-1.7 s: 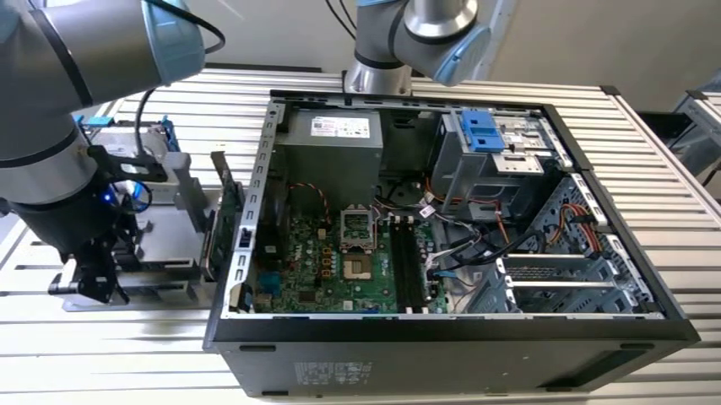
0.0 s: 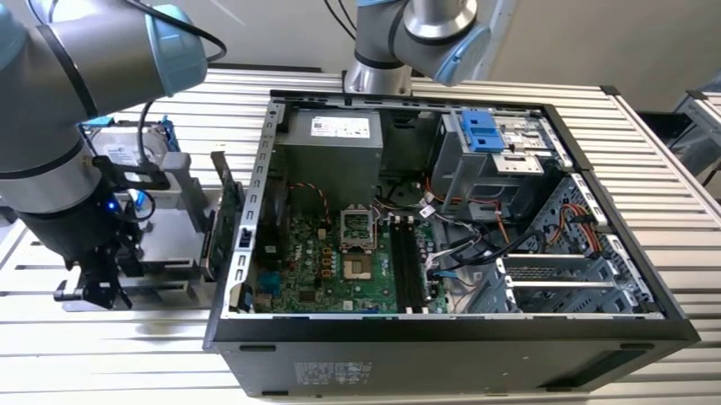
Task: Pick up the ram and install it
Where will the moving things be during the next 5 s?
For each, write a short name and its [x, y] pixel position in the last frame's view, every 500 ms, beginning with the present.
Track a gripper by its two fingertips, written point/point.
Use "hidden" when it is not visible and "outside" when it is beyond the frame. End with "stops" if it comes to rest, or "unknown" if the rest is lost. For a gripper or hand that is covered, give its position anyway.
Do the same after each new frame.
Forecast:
gripper: [136, 259]/[113, 318] [136, 259]/[113, 318] [136, 258]/[113, 318] [137, 258]/[114, 317] [137, 258]/[114, 317] [130, 291]/[130, 291] stops

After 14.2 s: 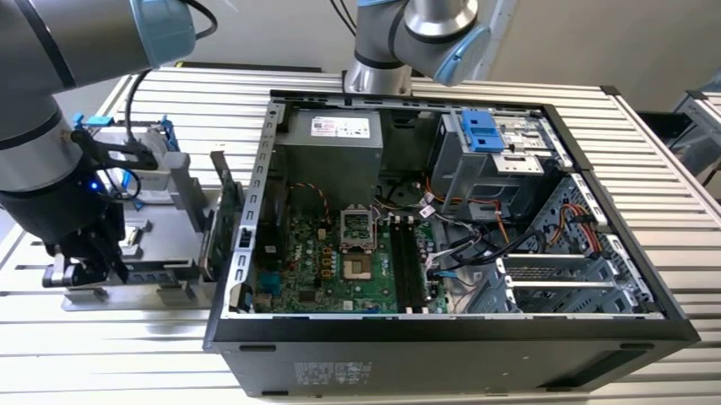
RAM stick: [121, 279] [119, 278] [118, 275] [116, 274] [115, 272] [113, 271] [112, 269] [110, 268] [109, 266] stops
gripper: [118, 279]/[118, 279] [117, 279]/[117, 279] [116, 277]/[116, 277] [114, 275]/[114, 275] [112, 273]/[112, 273] [111, 271]/[111, 271] [109, 270]/[109, 270] [108, 268]/[108, 268] [107, 267]/[107, 267] stops

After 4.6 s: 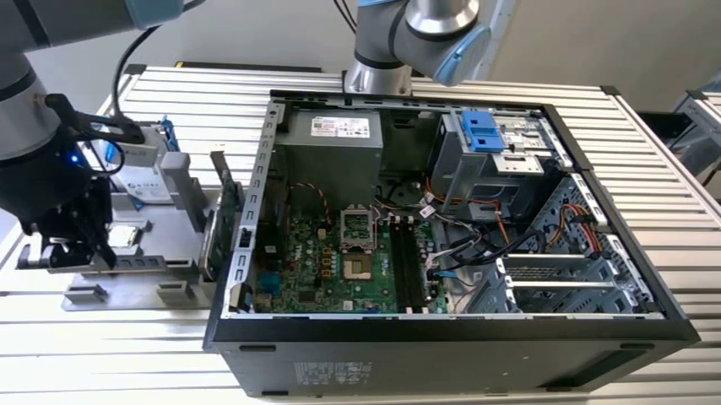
RAM stick: [107, 264] [105, 263] [103, 261] [102, 259] [100, 256] [98, 255] [96, 252] [94, 250] [92, 248] [89, 245] [87, 243]
gripper: [105, 265]/[105, 265] [103, 263]/[103, 263] [102, 261]/[102, 261] [100, 259]/[100, 259] [98, 256]/[98, 256] [96, 254]/[96, 254] [94, 252]/[94, 252] [93, 250]/[93, 250] [91, 248]/[91, 248] [89, 245]/[89, 245] [87, 243]/[87, 243]

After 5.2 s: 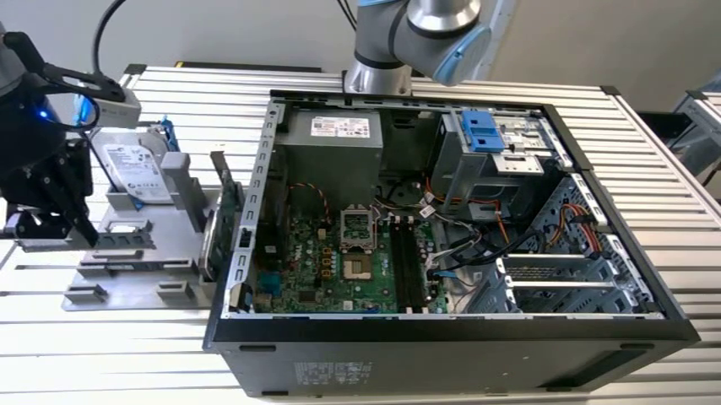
RAM stick: [86, 242] [83, 239] [81, 237] [79, 234] [76, 231] [73, 227] [70, 223] [66, 218] [61, 213] [57, 208] [53, 204]
gripper: [86, 242]/[86, 242] [83, 239]/[83, 239] [81, 236]/[81, 236] [79, 234]/[79, 234] [77, 231]/[77, 231] [74, 227]/[74, 227] [70, 222]/[70, 222] [66, 217]/[66, 217] [62, 212]/[62, 212] [58, 207]/[58, 207] [54, 202]/[54, 202]

